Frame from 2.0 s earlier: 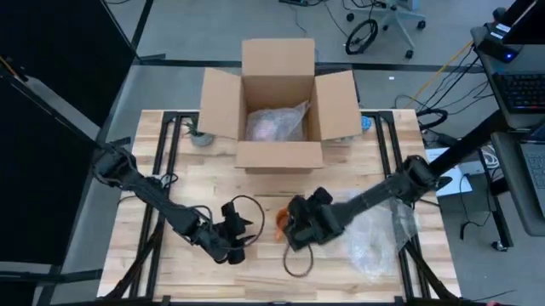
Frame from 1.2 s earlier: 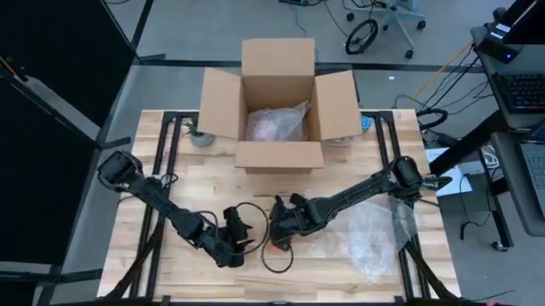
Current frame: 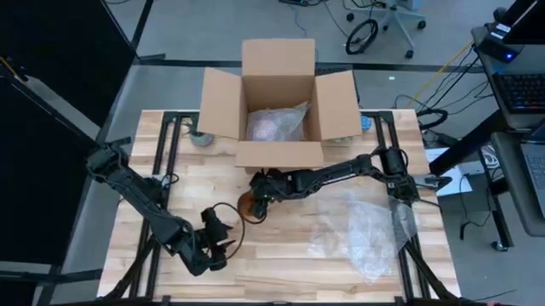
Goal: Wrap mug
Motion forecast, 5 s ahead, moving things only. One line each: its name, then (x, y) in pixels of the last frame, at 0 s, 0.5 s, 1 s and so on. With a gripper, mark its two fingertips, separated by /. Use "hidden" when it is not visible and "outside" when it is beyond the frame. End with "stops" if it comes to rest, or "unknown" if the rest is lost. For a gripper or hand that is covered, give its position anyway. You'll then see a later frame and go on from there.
clear bubble wrap sheet: (364, 234) (364, 234) (364, 234) (358, 234) (326, 229) (328, 228) (325, 228) (332, 236) (318, 231) (310, 227) (306, 227)
left gripper: (233, 228)/(236, 241) (235, 226)/(238, 239) (235, 227)/(238, 240) (237, 232)/(239, 246) (255, 240)/(254, 256) (264, 226)/(265, 241) (264, 226)/(265, 241) (265, 225)/(266, 241) (266, 223)/(267, 239) (268, 223)/(269, 238) (270, 225)/(272, 238)
right gripper: (254, 201)/(257, 207) (275, 212)/(280, 224) (310, 236)/(314, 249) (295, 247)/(295, 250) (277, 260)/(278, 276) (348, 238)/(342, 253) (340, 243)/(337, 248) (310, 227)/(311, 229) (287, 202)/(288, 205) (281, 196)/(282, 198) (281, 193)/(281, 197)

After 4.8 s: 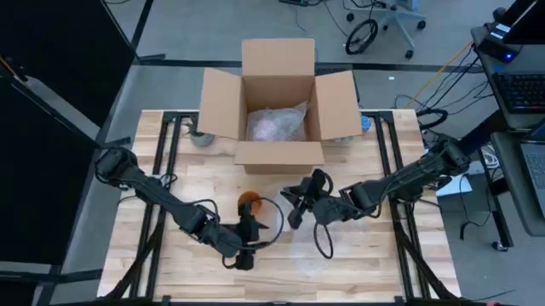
clear bubble wrap sheet: (307, 227) (306, 228) (305, 230) (302, 235) (298, 240) (293, 244) (288, 249) (283, 252) (278, 253) stops
left gripper: (269, 228)/(271, 243) (272, 220)/(273, 230) (271, 218)/(272, 224) (261, 226)/(261, 228) (247, 233)/(247, 236) (232, 240)/(232, 244) (223, 244)/(223, 248) (221, 241)/(220, 246) (217, 230)/(214, 241) (218, 218)/(215, 231) (230, 209)/(227, 221)
right gripper: (280, 191)/(281, 194) (281, 196)/(280, 201) (292, 216)/(291, 222) (313, 241)/(312, 248) (325, 244)/(324, 249) (338, 246)/(337, 250) (342, 246)/(342, 249) (336, 244)/(336, 250) (331, 243)/(332, 254) stops

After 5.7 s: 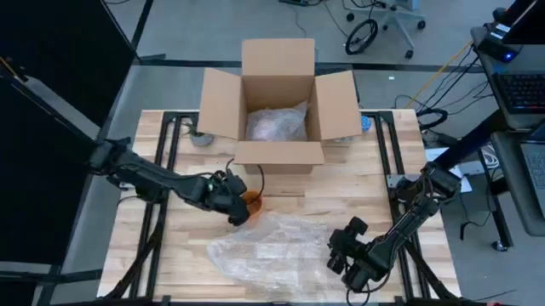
orange mug: (250, 205) (249, 205) (252, 214) (257, 223) (261, 230) (272, 237) (293, 242) (303, 243) (306, 242) stops
clear bubble wrap sheet: (275, 254) (275, 254) (275, 254) (280, 252) (289, 249) (295, 247) stops
left gripper: (247, 196)/(243, 206) (247, 200)/(243, 207) (248, 207)/(245, 212) (253, 214)/(250, 219) (258, 221)/(255, 226) (270, 227)/(267, 232) (291, 231)/(288, 236) (302, 231)/(297, 237) (304, 228)/(299, 236) (307, 226)/(301, 235) (281, 234)/(272, 246)
right gripper: (327, 244)/(330, 255) (326, 243)/(330, 255) (326, 243)/(330, 255) (324, 240)/(326, 250) (319, 235)/(321, 242) (323, 235)/(324, 240) (339, 243)/(341, 248) (349, 246)/(351, 253) (356, 247)/(356, 255) (362, 248)/(362, 257) (369, 251)/(368, 260)

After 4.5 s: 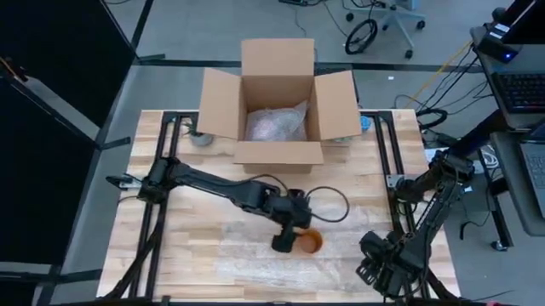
clear bubble wrap sheet: (297, 247) (297, 247) (297, 247) (297, 247) (288, 245) (276, 243) (274, 243) (279, 245) stops
left gripper: (307, 226)/(301, 235) (281, 234)/(272, 246) (269, 236)/(261, 248) (268, 236)/(260, 248) (267, 235)/(260, 247) (262, 229)/(255, 244) (257, 225)/(251, 241) stops
right gripper: (362, 248)/(362, 257) (369, 251)/(368, 260) (365, 250)/(365, 259) (362, 250)/(362, 255) (346, 242)/(346, 246) (313, 233)/(313, 236) (292, 232)/(292, 239) (278, 240)/(276, 254) (310, 230)/(307, 244) (301, 231)/(299, 245) (291, 235)/(289, 250)

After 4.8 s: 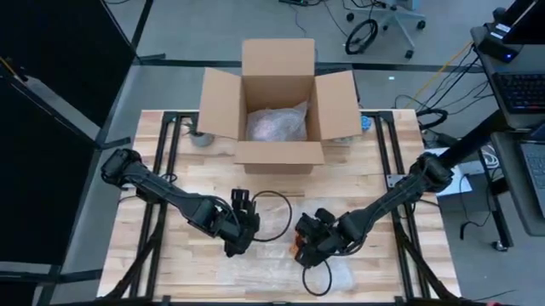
left gripper: (257, 225)/(251, 241) (257, 225)/(251, 241) (258, 225)/(252, 241) (260, 224)/(254, 241) (260, 224)/(254, 241) (260, 224)/(254, 241) (267, 220)/(261, 240) (280, 216)/(277, 236) (289, 219)/(287, 235) stops
right gripper: (297, 231)/(295, 247) (283, 241)/(280, 255) (301, 242)/(299, 254) (320, 242)/(318, 252) (307, 241)/(306, 248) (295, 239)/(295, 244) (285, 242)/(286, 245) (281, 246)/(283, 249) (281, 248)/(283, 251) (290, 239)/(289, 246) (300, 227)/(297, 241)

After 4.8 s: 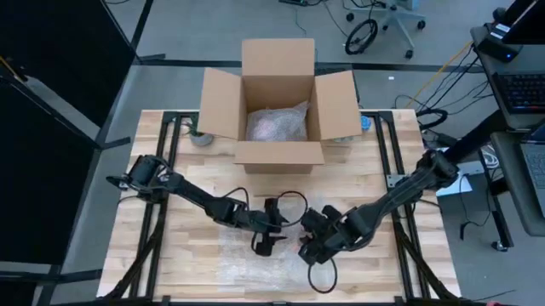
clear bubble wrap sheet: (275, 245) (275, 245) (275, 248) (276, 257) (277, 264) (277, 266) (277, 267) stops
left gripper: (290, 224)/(288, 238) (286, 220)/(283, 235) (283, 218)/(281, 234) (283, 218)/(282, 235) (283, 217)/(282, 233) (284, 213)/(284, 230) (286, 210)/(285, 227) (295, 211)/(293, 228) (299, 216)/(296, 234) stops
right gripper: (302, 226)/(299, 240) (297, 229)/(294, 243) (292, 232)/(290, 245) (289, 232)/(288, 244) (289, 232)/(290, 243) (289, 232)/(290, 243) (289, 232)/(290, 243) (289, 232)/(290, 244) (292, 232)/(292, 245) (295, 228)/(294, 243) (297, 222)/(295, 238)

